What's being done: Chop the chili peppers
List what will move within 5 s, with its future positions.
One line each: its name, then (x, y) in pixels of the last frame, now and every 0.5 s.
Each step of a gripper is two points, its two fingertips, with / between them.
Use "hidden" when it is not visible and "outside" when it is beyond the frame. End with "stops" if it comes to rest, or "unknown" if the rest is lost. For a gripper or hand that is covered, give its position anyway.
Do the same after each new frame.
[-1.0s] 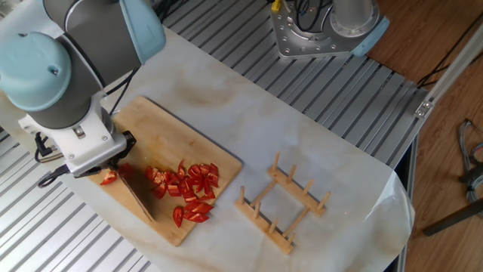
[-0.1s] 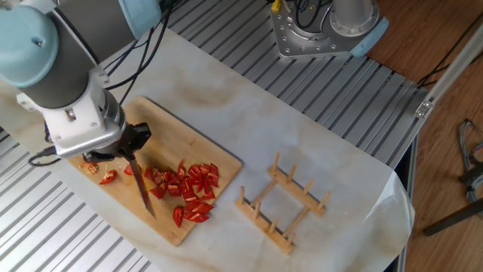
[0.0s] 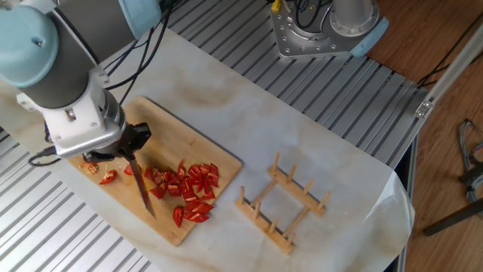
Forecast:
steel cleaver knife: (135, 169) (131, 172) (126, 175) (129, 178) (138, 184) (146, 188) (131, 185) (111, 180) (91, 175) (88, 182) (99, 187)
small red chili slice: (130, 170) (132, 169) (134, 169) (140, 170) (150, 173) (157, 174) stops
gripper: (132, 156)/(131, 156) (124, 158)/(123, 159) (126, 165)/(125, 165) (131, 168)/(131, 168) (139, 173)/(139, 173) (149, 178)/(149, 178) (143, 179)/(142, 179) (113, 171)/(113, 171) (98, 168)/(97, 168) (94, 173)/(94, 172) (106, 179)/(105, 179)

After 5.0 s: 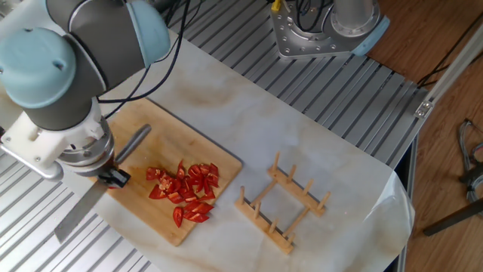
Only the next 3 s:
steel cleaver knife: (99, 187) (114, 192) (130, 197) (130, 189) (129, 176) (135, 153) (141, 139)
pointed red chili slice: (115, 184) (134, 189) (152, 194) (150, 190) stops
gripper: (107, 179)/(106, 179) (121, 183)/(121, 183) (139, 187)/(139, 187) (140, 184)/(139, 183) (139, 167)/(139, 167) (142, 146)/(142, 146) (154, 129)/(153, 128)

